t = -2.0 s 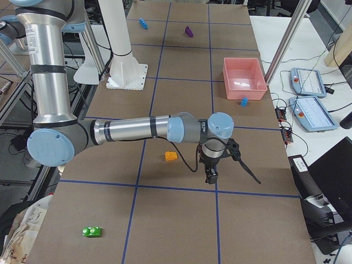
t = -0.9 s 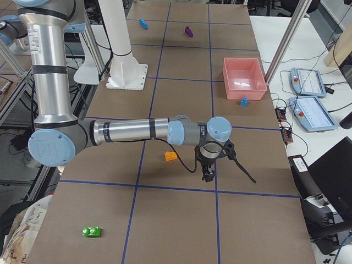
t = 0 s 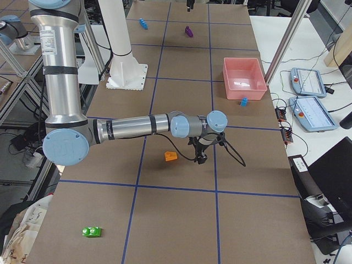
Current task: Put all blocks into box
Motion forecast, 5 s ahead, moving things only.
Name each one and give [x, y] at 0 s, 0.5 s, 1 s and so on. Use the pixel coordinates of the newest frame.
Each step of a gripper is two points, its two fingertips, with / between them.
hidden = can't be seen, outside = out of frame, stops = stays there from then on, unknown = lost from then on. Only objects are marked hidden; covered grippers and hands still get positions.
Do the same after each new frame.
orange block: [171, 156] [171, 156] [171, 155] [171, 151] [184, 134] [208, 103] [232, 73] [239, 72] [240, 75] [238, 79] [236, 82]
purple block: [189, 32] [189, 32] [189, 32] [189, 32] [189, 32] [189, 32] [189, 32] [190, 32] [199, 36] [214, 44] [229, 52]
robot's left gripper: [191, 10]/[188, 12] [192, 12]/[188, 14] [192, 12]/[189, 14] [195, 16]/[191, 19] [195, 24]/[188, 27] [192, 28]/[184, 32] [191, 30]/[183, 33] [189, 32]/[186, 33] [196, 35]/[193, 36] [210, 42]/[209, 44] [229, 52]/[228, 54]
robot's right gripper: [190, 146]/[196, 161] [180, 141]/[185, 155] [171, 145]/[175, 159] [169, 150]/[171, 157] [184, 127]/[185, 132] [216, 81]/[215, 85] [232, 67]/[231, 71] [238, 70]/[237, 73] [241, 70]/[240, 74] [245, 67]/[243, 77] [252, 81]/[251, 91]

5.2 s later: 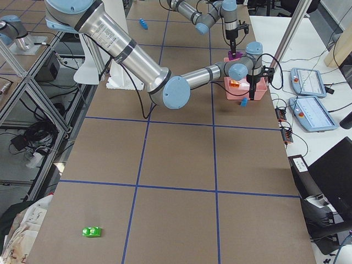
purple block: [235, 55] [233, 66] [232, 75] [232, 75] [232, 75] [232, 75] hidden hidden hidden hidden hidden
small blue block: [244, 102] [244, 102] [244, 102] [244, 102] [244, 102] [244, 102] [246, 100] [250, 98] [254, 95] [252, 91] [250, 85]
robot's left gripper: [233, 56]/[233, 58] [234, 60]/[236, 66] [234, 60]/[236, 66] [228, 55]/[230, 60] [227, 54]/[229, 59] [227, 53]/[229, 58] [227, 52]/[228, 57] [226, 52]/[228, 57] [226, 51]/[228, 56] [213, 43]/[213, 47] [198, 33]/[196, 38]
robot's right gripper: [254, 89]/[252, 100] [256, 103]/[250, 113] [257, 105]/[246, 112] [253, 101]/[241, 106] [251, 99]/[237, 103] [249, 99]/[236, 102] [249, 101]/[236, 104] [245, 102]/[240, 103] [255, 97]/[250, 98] [261, 79]/[256, 82] [251, 72]/[245, 75]

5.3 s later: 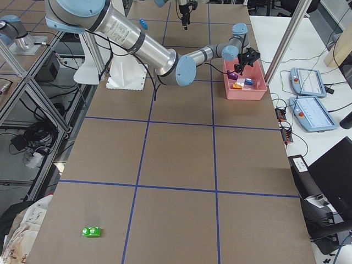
long blue block: [144, 24] [144, 24] [144, 24] [144, 24] [144, 24] [144, 24] [149, 28] [163, 37] [183, 42] [206, 47] [231, 54]
robot's left gripper: [188, 25]/[185, 30] [173, 20]/[167, 26] [158, 22]/[151, 26] [150, 24]/[142, 27] [147, 23]/[139, 26] [144, 25]/[141, 26] [148, 29]/[145, 30] [164, 39]/[162, 40] [181, 39]/[180, 41] [207, 46]/[206, 48] [236, 55]/[237, 57]
robot's right gripper: [251, 68]/[242, 75] [251, 71]/[241, 80] [250, 77]/[241, 88] [248, 78]/[239, 88] [247, 80]/[238, 90] [245, 87]/[236, 98] [234, 109]/[227, 122] [209, 135]/[206, 149] [175, 167]/[175, 183] [141, 193]/[142, 211] [112, 211]/[111, 231]

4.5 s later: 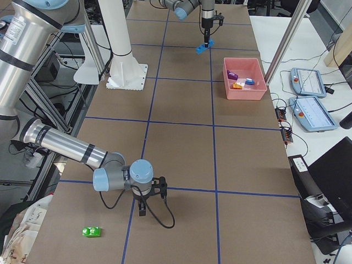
long blue block: [205, 47] [230, 54] [244, 60] [248, 67] [253, 74] stops
green block: [92, 232] [92, 232] [96, 230] [103, 225] [111, 221] [146, 181] [196, 124] [230, 85] [233, 81] [236, 78] [236, 78]
robot's left gripper: [205, 46]/[205, 48] [235, 55]/[236, 57] [247, 56]/[248, 58] [248, 55]/[250, 59] [242, 53]/[245, 59] [227, 42]/[227, 48] [219, 25]/[217, 30] [216, 15]/[213, 21] [214, 14]/[212, 19] [213, 6]/[209, 11] outside/[205, 2]
robot's right gripper: [143, 192]/[143, 210] [113, 210]/[112, 230] [99, 217]/[98, 238] [95, 221]/[93, 240] [104, 221]/[103, 228] [167, 184]/[166, 191] [217, 121]/[217, 126] [236, 79]/[235, 83] [244, 67]/[241, 74] [248, 73]/[243, 84] [222, 118]/[219, 133]

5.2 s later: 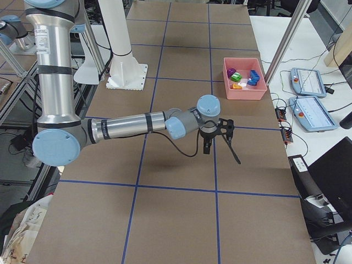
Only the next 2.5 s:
robot's right gripper: [209, 135]/[207, 152] [190, 153]/[192, 172] [185, 152]/[186, 172] [185, 155]/[186, 174] stops

